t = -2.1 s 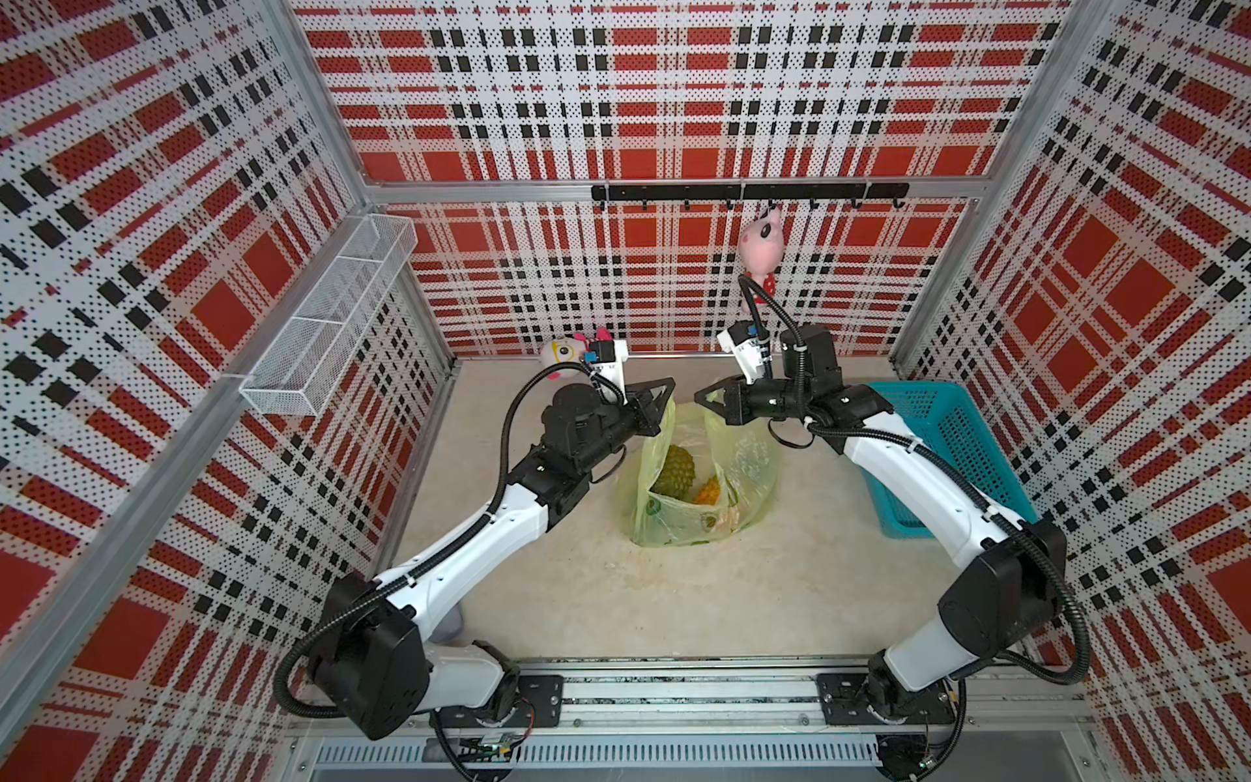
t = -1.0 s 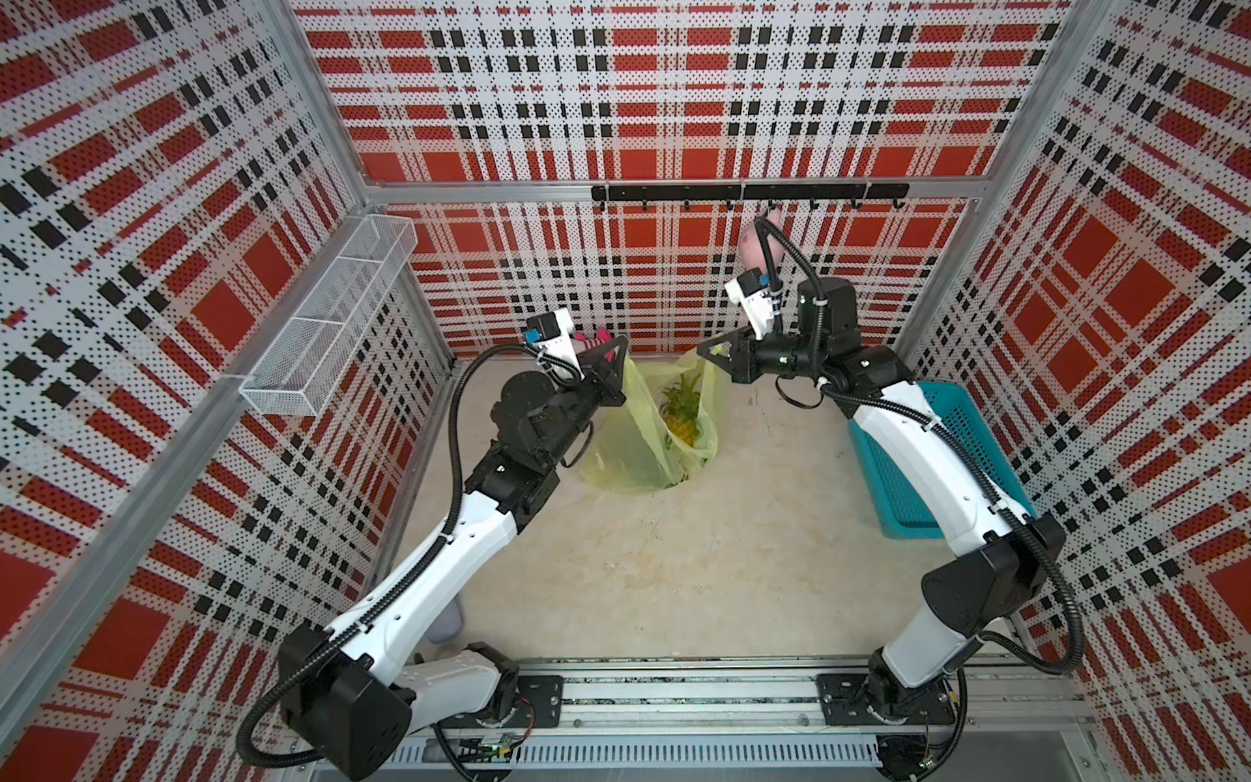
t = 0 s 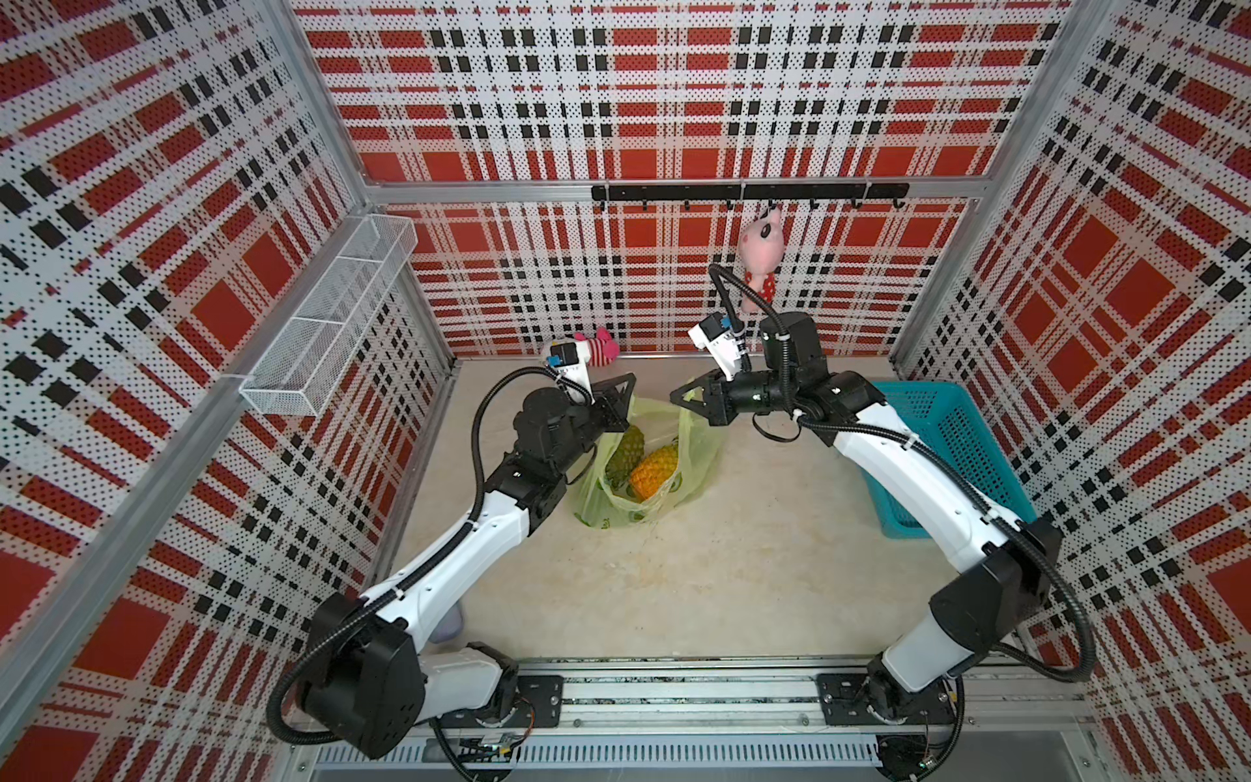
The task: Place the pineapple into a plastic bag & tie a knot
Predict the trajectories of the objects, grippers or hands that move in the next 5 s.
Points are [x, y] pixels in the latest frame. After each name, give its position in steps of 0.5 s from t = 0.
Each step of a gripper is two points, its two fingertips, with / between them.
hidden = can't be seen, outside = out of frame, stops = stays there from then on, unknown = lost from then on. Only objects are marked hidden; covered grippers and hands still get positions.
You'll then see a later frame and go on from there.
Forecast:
robot's left gripper: [632, 378]/[633, 377] [635, 377]/[636, 377] [640, 375]/[641, 375] [641, 373]/[642, 373] [644, 372]/[645, 372] [642, 371]/[645, 370] [600, 396]/[630, 400] [628, 397]/[653, 414] [651, 402]/[652, 403] stops
robot's right gripper: [671, 398]/[672, 398] [705, 399]/[726, 389] [696, 349]/[717, 343] [642, 405]/[656, 391] [635, 400]/[643, 393] [634, 395]/[635, 394] [648, 402]/[648, 401] [648, 393]/[649, 392] [665, 374]/[678, 370] [654, 356]/[668, 353] [658, 366]/[659, 366]

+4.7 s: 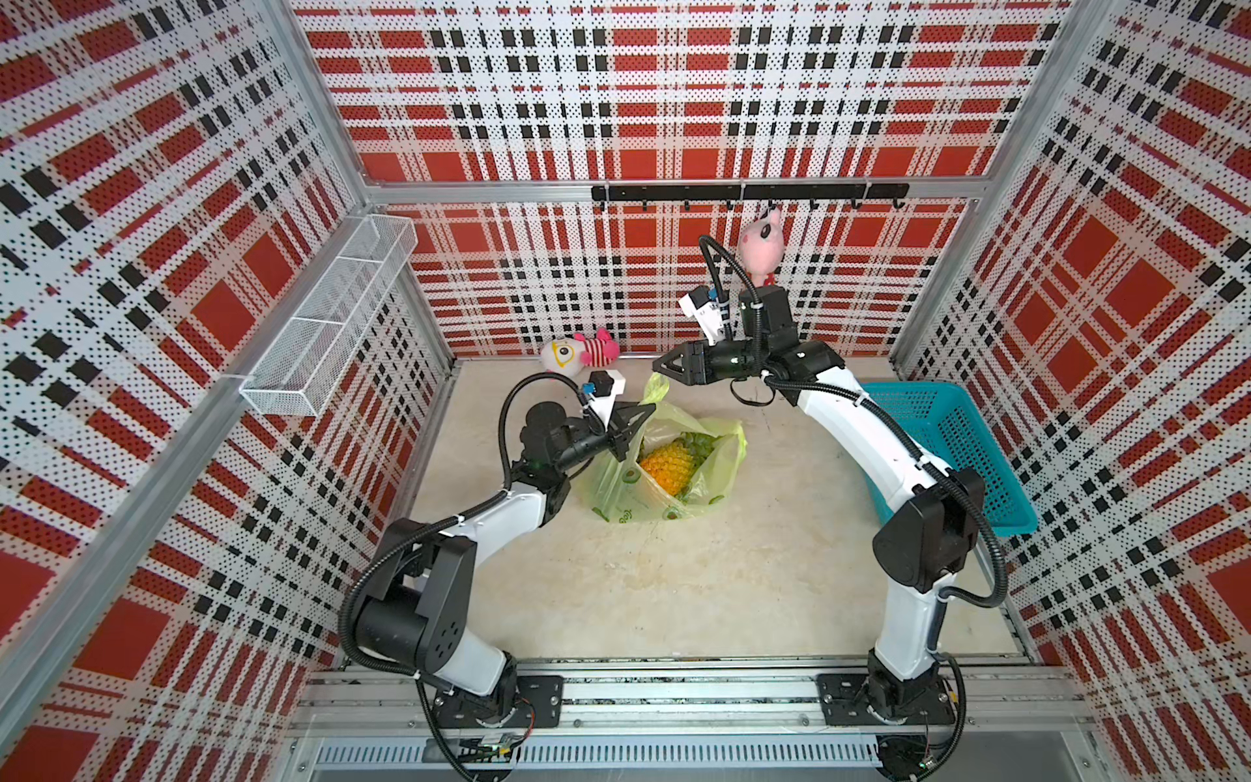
pineapple: [674, 463] [674, 463] [674, 465] hidden [672, 463] [668, 469] [665, 475] [664, 477] [660, 479] [655, 479] [651, 473]
robot's left gripper: [655, 406]/[656, 407] [630, 386]/[656, 403] [655, 397]/[698, 406] [707, 439]/[743, 440] [719, 429]/[721, 429] [679, 412]/[681, 412] [679, 415]/[680, 414] [678, 414]/[679, 414] [675, 416]/[676, 416] [666, 423]/[668, 423] [635, 432]/[636, 432]
robot's right gripper: [654, 365]/[665, 363] [664, 363]/[665, 363] [686, 356]/[687, 355] [685, 357]/[686, 356] [687, 355]/[688, 355] [706, 382]/[706, 382] [690, 433]/[692, 433] [681, 451]/[682, 451] [662, 466]/[663, 466] [650, 469]/[651, 469] [654, 448]/[655, 448]

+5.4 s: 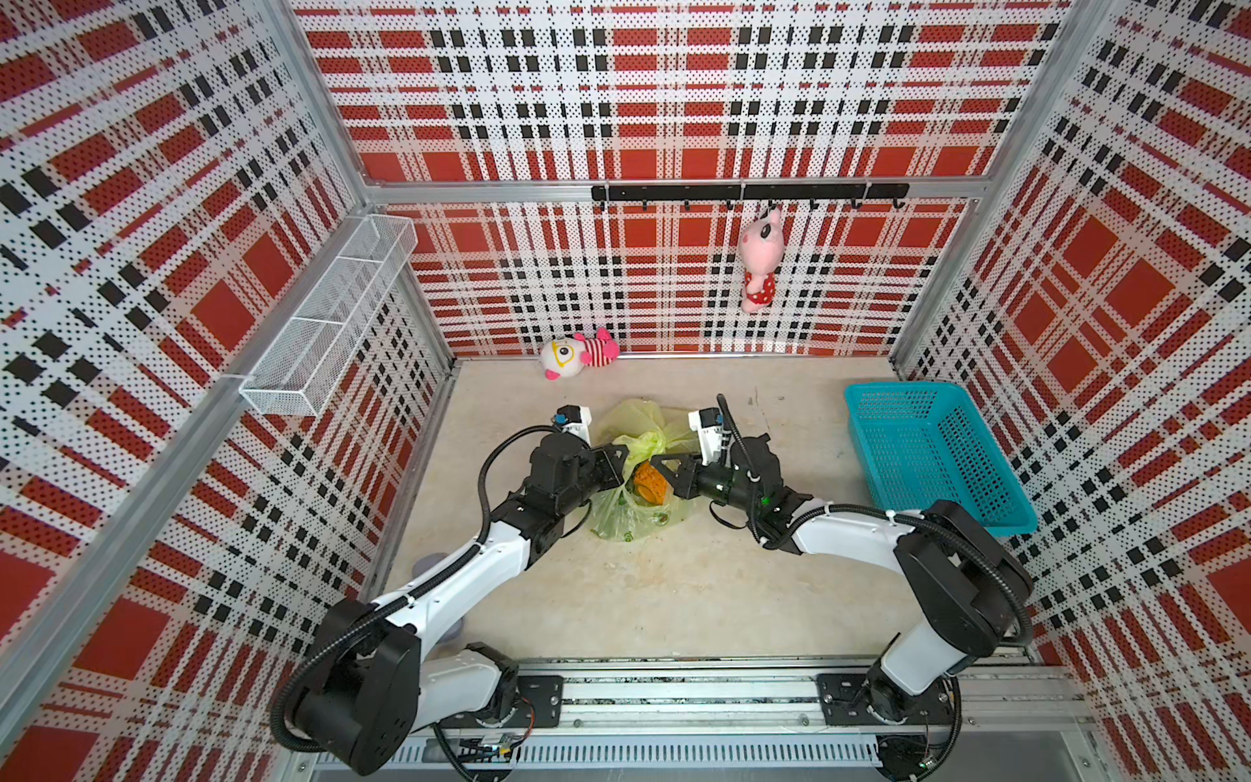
robot's left gripper: [625, 450]/[627, 449] [645, 445]/[646, 445] [646, 443]/[647, 443] [644, 451]/[645, 450] [645, 448]/[646, 447] [635, 453]/[640, 451] [594, 412]/[613, 404] [620, 423]/[631, 419] [650, 457]/[656, 456] [622, 433]/[634, 431] [625, 401]/[638, 398]
robot's right gripper: [651, 461]/[652, 461] [643, 477]/[644, 477] [651, 436]/[652, 436] [654, 434]/[655, 434] [641, 429]/[642, 429] [640, 421]/[641, 420] [640, 423]/[641, 423] [650, 422]/[651, 422] [649, 409]/[650, 409] stops

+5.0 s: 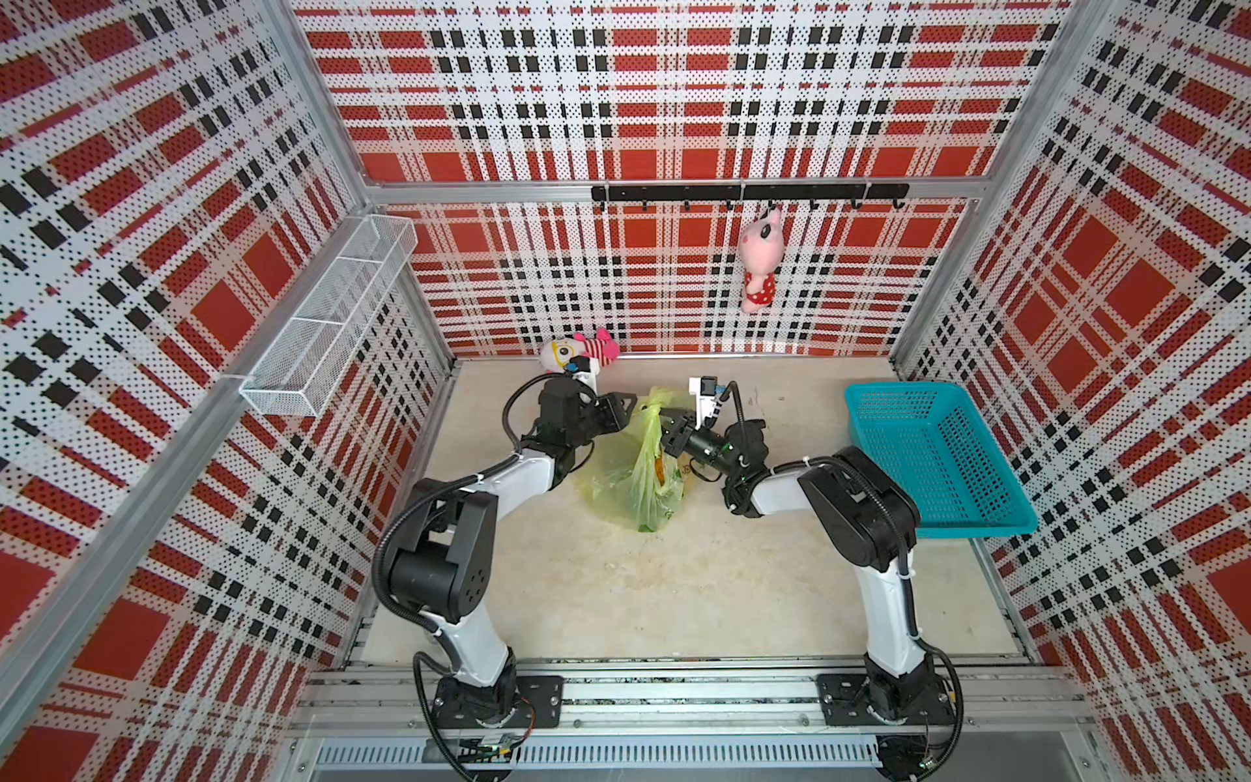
robot's left gripper: [625, 401]/[638, 398] [656, 445]/[661, 445] [657, 441]/[662, 441] [615, 435]/[624, 434] [610, 433]/[619, 427] [621, 432]/[628, 426] [626, 426]/[629, 421] [624, 425]/[626, 418] [629, 423]/[630, 416] [630, 415]/[630, 414] [617, 411]/[617, 410]
robot's right gripper: [644, 409]/[645, 408] [647, 408]/[648, 408] [642, 413]/[642, 413] [634, 425]/[634, 425] [629, 423]/[629, 425] [629, 423]/[629, 426] [630, 419]/[630, 421] [629, 420]/[629, 422] [629, 419]/[629, 422] [630, 418]/[630, 420] [639, 431]/[639, 434]

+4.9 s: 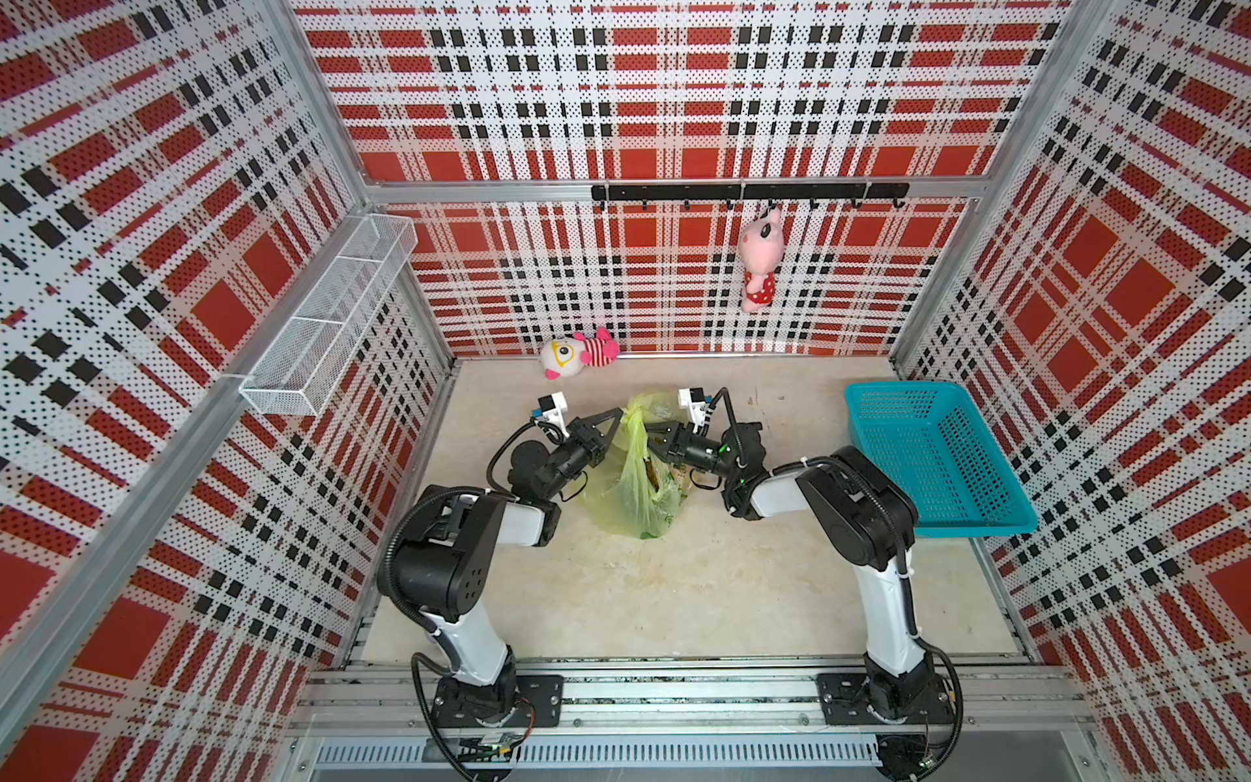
yellow-green plastic bag: [637, 469] [637, 469] [639, 469] [638, 469] [637, 468] [641, 461] [647, 454] [676, 465] [698, 473] stops
pineapple: [653, 465] [653, 465] [653, 465] [653, 465] [653, 465] [660, 461] [668, 456] [686, 465] [700, 469] stops
robot's left gripper: [620, 412]/[620, 411] [618, 413]/[618, 413] [623, 417]/[623, 416] [623, 415]/[623, 415] [619, 412]/[620, 412] [605, 405]/[605, 405] [597, 391]/[598, 390] [540, 439]/[541, 438] [604, 420]/[623, 415] [657, 441]/[676, 436] [669, 440]/[684, 437]
robot's right gripper: [636, 428]/[636, 430] [659, 433]/[663, 437] [638, 434]/[650, 431] [641, 453]/[647, 451] [653, 446]/[656, 445] [686, 433]/[687, 433] [716, 404]/[717, 404] [760, 436]/[761, 437] [743, 420]/[744, 420] [739, 429]/[740, 430] [738, 429]/[739, 430]

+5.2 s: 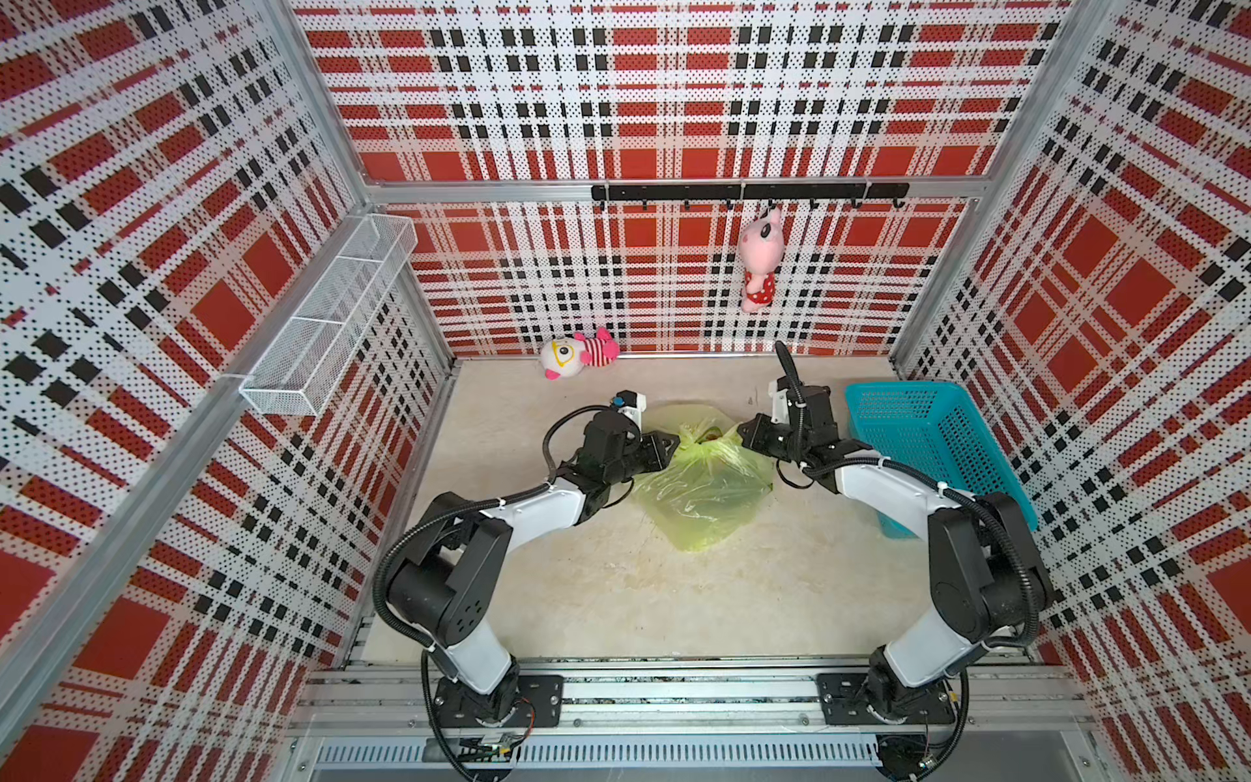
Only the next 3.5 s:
yellow-green plastic bag: [702, 473] [696, 457] [676, 465] stops
robot's left gripper: [671, 442]/[680, 441] [636, 388]/[637, 388] [599, 450]/[601, 449] [558, 424]/[591, 412] [456, 463]/[500, 434] [447, 493]/[496, 469] [466, 483]/[515, 468] [471, 461]/[521, 448]
robot's right gripper: [738, 429]/[739, 430] [762, 396]/[763, 396] [761, 462]/[762, 462] [759, 413]/[792, 416] [805, 441]/[856, 443] [822, 446]/[875, 451] [817, 448]/[867, 447] [816, 446]/[865, 445]

